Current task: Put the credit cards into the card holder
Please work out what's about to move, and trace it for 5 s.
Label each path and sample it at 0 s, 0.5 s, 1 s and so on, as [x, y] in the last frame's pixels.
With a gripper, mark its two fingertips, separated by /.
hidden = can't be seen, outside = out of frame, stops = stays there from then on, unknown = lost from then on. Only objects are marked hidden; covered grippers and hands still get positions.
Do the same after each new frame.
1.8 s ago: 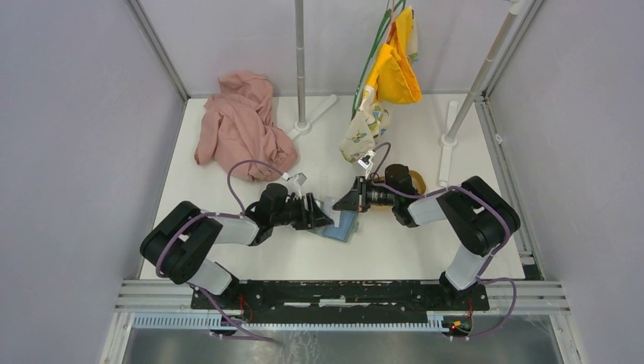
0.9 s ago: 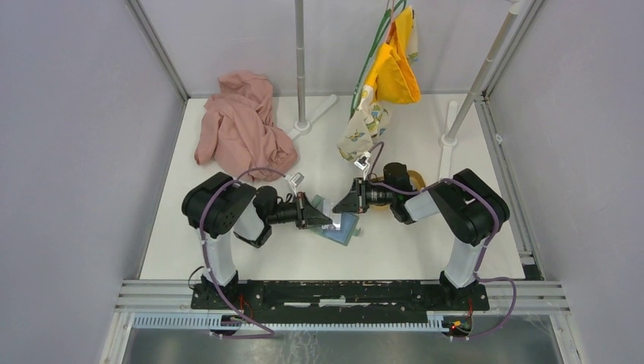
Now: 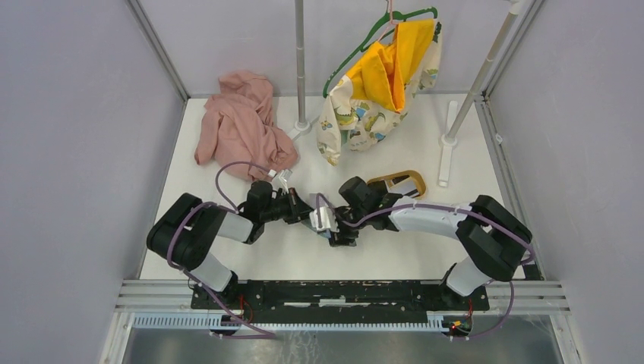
robot's right gripper: [333, 245]/[328, 226] [338, 237]/[335, 223] [352, 235]/[348, 219] [334, 217]/[336, 197] [327, 223]/[333, 212] [327, 217]/[329, 214] [327, 215]/[327, 215] [328, 215]/[328, 215] [331, 221]/[332, 214] [338, 214]/[339, 206] [329, 224]/[330, 219]

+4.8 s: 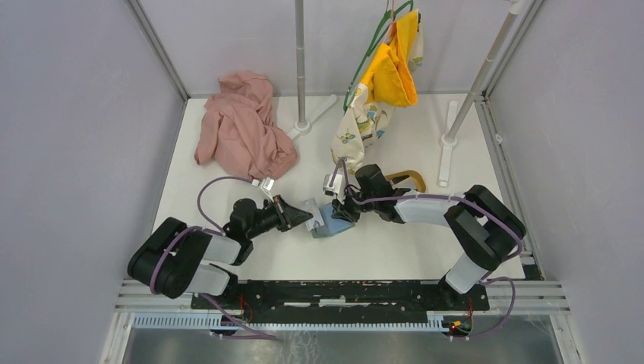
silver credit card: [312, 214] [309, 216] [310, 213] [315, 222] [319, 225] [320, 225] [321, 227] [319, 227] [318, 226] stops
robot's left gripper: [312, 215]/[312, 215] [307, 216]/[307, 216] [313, 211]/[313, 211] [315, 218]/[315, 218] [316, 222]/[316, 222] [325, 227]/[325, 227] [322, 230]/[322, 230] [321, 230]/[321, 230] [321, 226]/[321, 226] [319, 221]/[319, 221] [318, 219]/[318, 219]
robot's right gripper: [332, 216]/[333, 212] [324, 231]/[324, 226] [322, 231]/[323, 226] [326, 232]/[326, 226] [341, 216]/[342, 208] stops

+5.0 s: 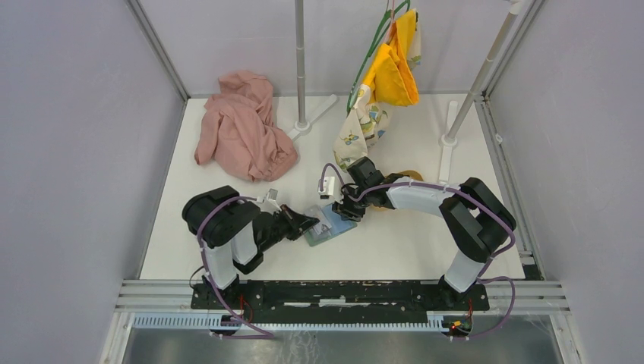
blue-green card holder: [329, 224] [329, 224] [330, 224] [331, 224] [334, 222] [337, 221] [342, 217] stops
silver credit card: [319, 221] [321, 225] [325, 225] [329, 225] [332, 224] [334, 222] [337, 218] [338, 218] [341, 218] stops
robot's left gripper: [318, 219]/[318, 219] [323, 224]/[323, 224] [327, 225]/[327, 225] [328, 224]/[328, 224] [333, 222]/[333, 222] [335, 217]/[335, 217] [337, 217]/[337, 217] [339, 216]/[339, 216] [343, 215]/[343, 215] stops
robot's right gripper: [342, 218]/[343, 208] [342, 219]/[343, 208] [342, 218]/[343, 208] [342, 219]/[343, 207] [342, 218]/[343, 205] [354, 203]/[354, 197] [354, 205]/[355, 201] [354, 205]/[355, 201] [355, 205]/[355, 201] [351, 207]/[351, 201] [340, 232]/[339, 228]

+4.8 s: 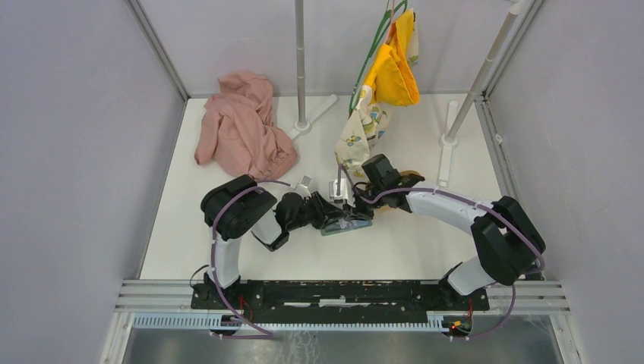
robot's left gripper: [345, 215]/[347, 213] [346, 215]/[348, 213] [346, 215]/[348, 213] [346, 215]/[348, 213] [345, 215]/[348, 212] [337, 211]/[341, 209] [321, 197]/[331, 198] [331, 206]/[335, 206] [343, 211]/[346, 211] [332, 220]/[336, 220] [333, 220]/[336, 221]
robot's right gripper: [344, 219]/[344, 215] [336, 231]/[336, 227] [335, 228]/[335, 228] [339, 221]/[339, 221] [345, 216]/[345, 216] [352, 210]/[352, 196] [352, 220]/[354, 203] [356, 210]/[359, 204] [360, 205]/[364, 199] [357, 205]/[362, 198] [351, 210]/[356, 203]

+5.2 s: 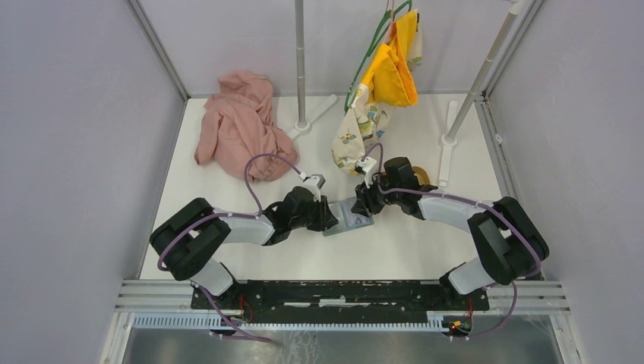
silver credit card: [357, 212] [357, 212] [354, 212] [349, 212] [337, 215] [336, 217] stops
robot's left gripper: [333, 220]/[336, 221] [333, 221]/[337, 222] [333, 221]/[337, 222] [334, 221]/[338, 221] [335, 221]/[338, 222] [330, 225]/[334, 226] [321, 218]/[325, 219] [320, 206]/[333, 211] [324, 213]/[337, 218] stops
robot's right gripper: [352, 209]/[358, 202] [355, 210]/[362, 204] [353, 208]/[360, 205] [350, 210]/[354, 208] [349, 210]/[352, 209] [353, 209]/[356, 207] [356, 198]/[359, 192] [385, 181]/[400, 163] [383, 186]/[394, 182] [382, 183]/[389, 182] [376, 185]/[381, 185]

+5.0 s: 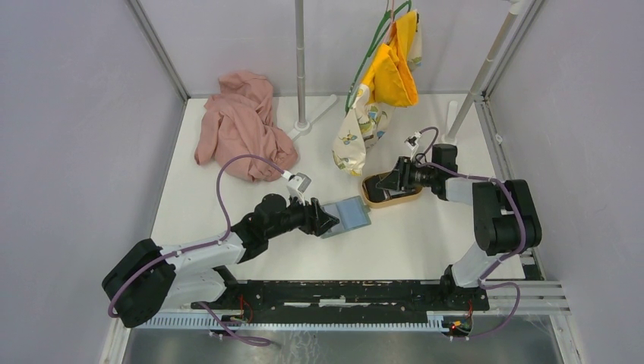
robot's right gripper: [376, 185]/[381, 185] [374, 187]/[377, 187] [371, 194]/[377, 193] [369, 194]/[374, 192] [375, 192]/[376, 192] [370, 196]/[372, 196] [375, 194]/[376, 194] [377, 190]/[379, 190] [382, 188]/[384, 188] [393, 181]/[393, 181] [385, 187]/[385, 187]

